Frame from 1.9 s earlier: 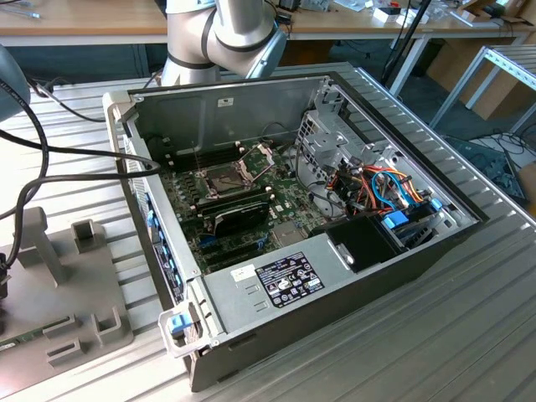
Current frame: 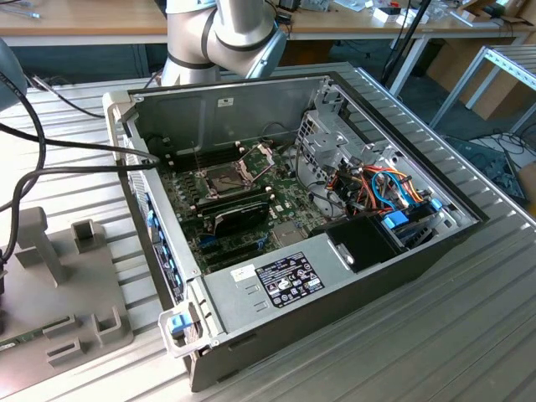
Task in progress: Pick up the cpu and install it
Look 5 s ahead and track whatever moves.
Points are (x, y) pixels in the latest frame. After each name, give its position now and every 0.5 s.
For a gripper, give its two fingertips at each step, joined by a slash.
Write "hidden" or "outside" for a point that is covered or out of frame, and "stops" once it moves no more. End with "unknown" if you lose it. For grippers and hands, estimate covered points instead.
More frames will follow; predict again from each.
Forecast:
gripper: outside outside outside outside outside outside outside stops

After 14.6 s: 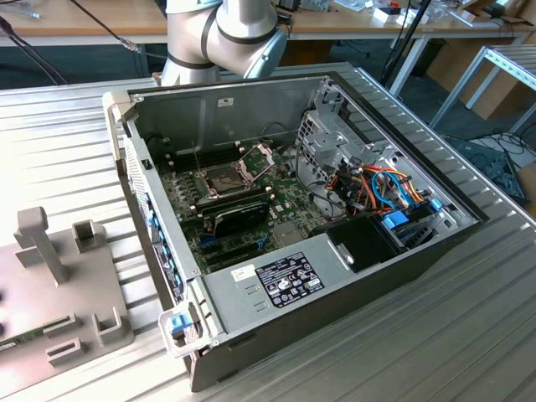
gripper: outside outside outside outside outside outside outside (3, 203)/outside (23, 198)/outside (24, 198)/outside (27, 198)/outside

